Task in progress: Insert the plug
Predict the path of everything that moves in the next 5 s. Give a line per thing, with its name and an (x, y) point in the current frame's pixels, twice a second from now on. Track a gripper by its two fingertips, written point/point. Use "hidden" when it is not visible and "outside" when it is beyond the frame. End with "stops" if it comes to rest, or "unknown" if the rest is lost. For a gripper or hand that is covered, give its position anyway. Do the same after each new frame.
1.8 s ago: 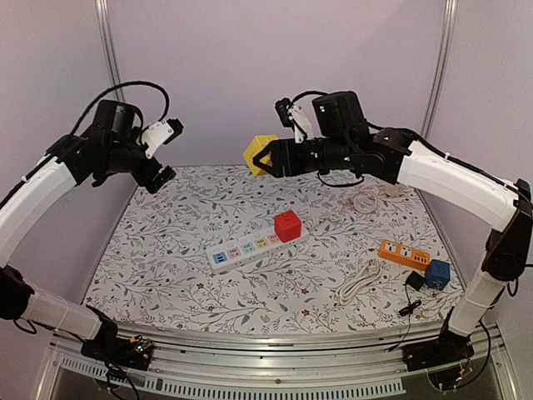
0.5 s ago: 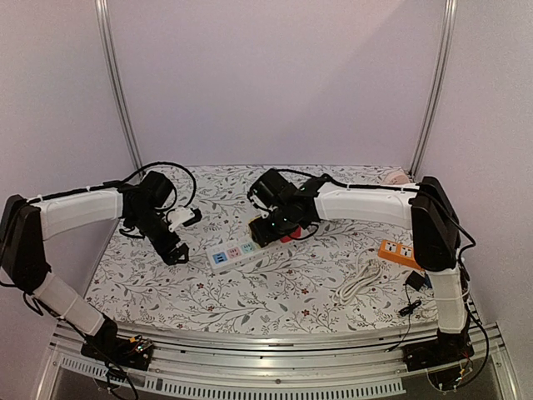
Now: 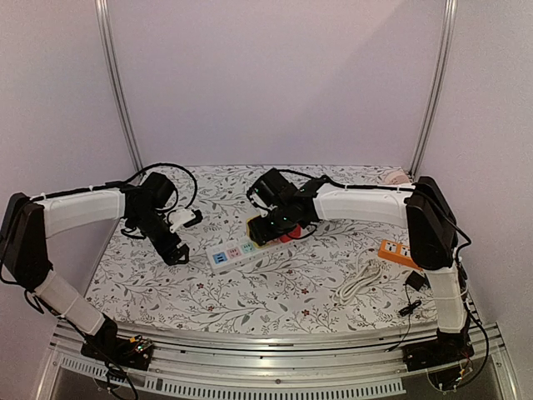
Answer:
blue cube plug: (437, 274) (437, 274) (437, 274) hidden hidden (437, 274) (437, 274) (437, 274) (433, 274) (422, 273) (380, 208)
black power adapter: (415, 281) (415, 281) (415, 281) (415, 281) (415, 281) (415, 281) (415, 281) (415, 281) (411, 281) (399, 281) (392, 280)
robot's left gripper: (171, 240)/(187, 262) (171, 241)/(187, 262) (171, 240)/(186, 262) (170, 242)/(185, 263) (167, 241)/(183, 261) (167, 239)/(182, 259) (165, 235)/(181, 256) (164, 235)/(180, 257) (164, 235)/(180, 256) (165, 236)/(180, 256) (157, 212)/(174, 230)
robot's right gripper: (252, 237)/(270, 229) (251, 241)/(269, 233) (252, 243)/(270, 235) (255, 248)/(273, 240) (255, 258)/(282, 244) (241, 236)/(270, 219) (408, 230)/(440, 231) (426, 255)/(455, 265) (424, 262)/(444, 269) (416, 263)/(435, 271) (377, 195)/(398, 201)

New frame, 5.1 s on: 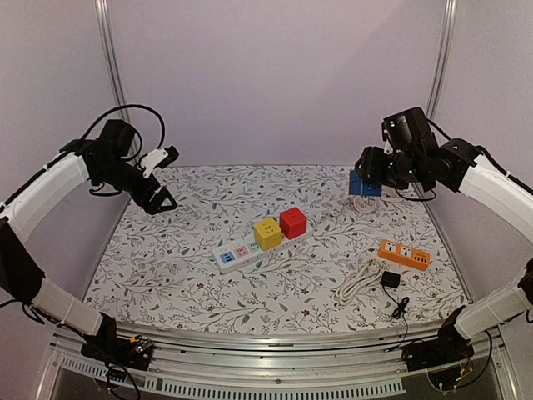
blue cube plug: (365, 183) (282, 144) (249, 122) (253, 117) (253, 146) (248, 189) (246, 198) (249, 175) (242, 224) (241, 245) (239, 245)
robot's left gripper: (159, 188)/(176, 207) (169, 123)/(182, 156) (236, 115)/(258, 144) (247, 105)/(258, 117) (242, 137)/(245, 159) (245, 184)/(235, 215) (244, 183)/(237, 213) (187, 164)/(194, 199) (140, 224)/(161, 237) (154, 232)/(176, 240) (155, 230)/(177, 238)
robot's right gripper: (355, 167)/(377, 174) (262, 117)/(284, 125) (249, 104)/(269, 114) (253, 93)/(272, 105) (274, 160)/(296, 127) (261, 231)/(260, 179) (244, 213)/(244, 187) (248, 162)/(266, 151) (231, 227)/(251, 219) (231, 248)/(250, 240) (229, 247)/(248, 239)

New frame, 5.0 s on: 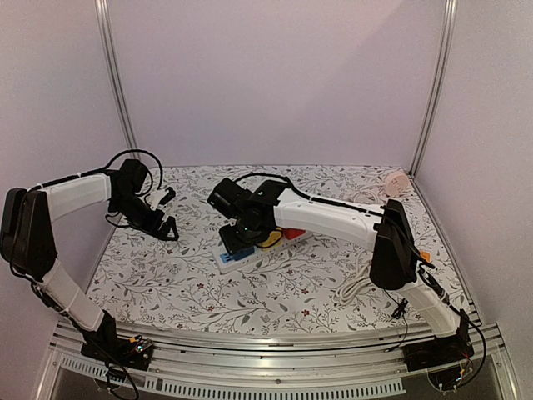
robot's left gripper: (155, 230)/(177, 238) (155, 230)/(177, 238) (155, 229)/(177, 238) (164, 236)/(184, 245) (164, 236)/(185, 245) (164, 236)/(184, 246) (163, 236)/(184, 246) (163, 237)/(183, 246) (163, 237)/(183, 247) (165, 239)/(185, 248) (177, 249)/(195, 261)

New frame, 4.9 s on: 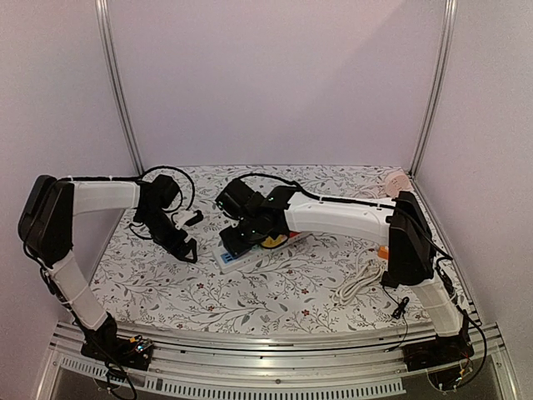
blue cube plug: (238, 242) (240, 242) (241, 243) (239, 244) (244, 242) (248, 242) (251, 243) (252, 241) (253, 242) (254, 243) (253, 247)
robot's left gripper: (177, 249)/(195, 261) (177, 249)/(195, 261) (177, 249)/(195, 261) (181, 248)/(197, 260) (209, 249)/(219, 261) (222, 255)/(228, 259) (226, 259)/(231, 261) stops
robot's right gripper: (227, 246)/(245, 236) (230, 246)/(248, 237) (231, 246)/(249, 238) (232, 246)/(249, 236) (236, 244)/(253, 235) (241, 244)/(258, 235) (245, 246)/(261, 236) (245, 245)/(261, 234) (246, 245)/(262, 234) (247, 247)/(263, 236) (249, 251)/(264, 240)

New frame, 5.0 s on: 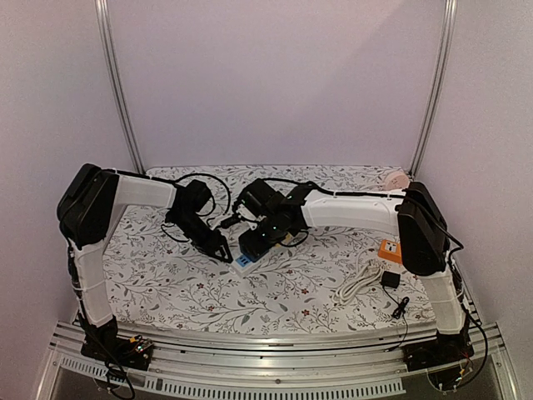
yellow cube plug: (277, 231) (277, 231) hidden hidden (276, 230) (275, 227) (265, 216) stops
blue cube plug: (253, 247) (253, 247) (254, 247) (252, 246) (254, 246) (252, 240) (239, 211) stops
white power strip: (272, 243) (272, 243) (272, 243) (272, 243) (272, 243) (271, 240) (266, 227) stops
orange power strip: (404, 254) (404, 254) (404, 254) (404, 254) (404, 254) (404, 254) (404, 254) (404, 253) (403, 247) (402, 240) (388, 232)
bundled white cord: (358, 283) (358, 283) (358, 283) (358, 283) (358, 283) (358, 283) (358, 283) (358, 282) (358, 280) (358, 277) (343, 274)
robot's left gripper: (225, 259)/(231, 262) (220, 232)/(227, 239) (207, 220)/(215, 229) (185, 208)/(195, 220) (213, 264)/(214, 286) (250, 277)/(247, 293) (225, 226)/(227, 240) (216, 232)/(218, 250) (208, 236)/(211, 256) (207, 238)/(211, 257) (204, 243)/(208, 263)
robot's right gripper: (249, 251)/(264, 240) (250, 254)/(266, 244) (252, 263)/(271, 248) (250, 256)/(272, 236) (332, 212)/(360, 208) (338, 215)/(368, 211) (393, 215)/(424, 217) (388, 228)/(417, 226) (392, 260)/(407, 241) (397, 264)/(402, 250) (388, 230)/(390, 217)

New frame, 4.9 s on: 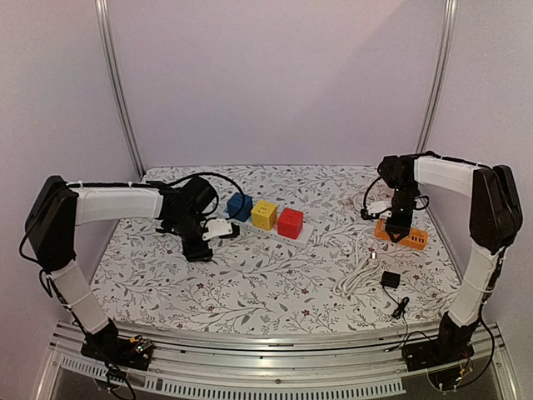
orange power strip: (401, 234) (299, 220) (269, 253) (279, 283) (284, 288) (288, 292) stops
bundled white cord: (357, 275) (244, 265) (193, 291) (189, 312) stops
black power adapter: (391, 279) (391, 279) (391, 279) (391, 279) (391, 279) (391, 279) (388, 272) (382, 246) (312, 193) (255, 176) (240, 174)
robot's left gripper: (205, 241)/(208, 261) (192, 235)/(197, 254) (154, 206)/(165, 224) (150, 213)/(160, 231) (150, 215)/(160, 234) (153, 221)/(162, 240) (153, 221)/(162, 240) (152, 186)/(164, 205) (194, 131)/(210, 152) (233, 150)/(250, 167) (236, 162)/(250, 173)
robot's right gripper: (393, 240)/(396, 228) (308, 209)/(308, 189) (248, 263)/(247, 244) (281, 308)/(276, 275) (324, 274)/(325, 236) (391, 285)/(394, 259) (391, 286)/(392, 275) (381, 258)/(383, 248) (310, 197)/(315, 183) (242, 182)/(250, 170) (240, 188)/(249, 177)

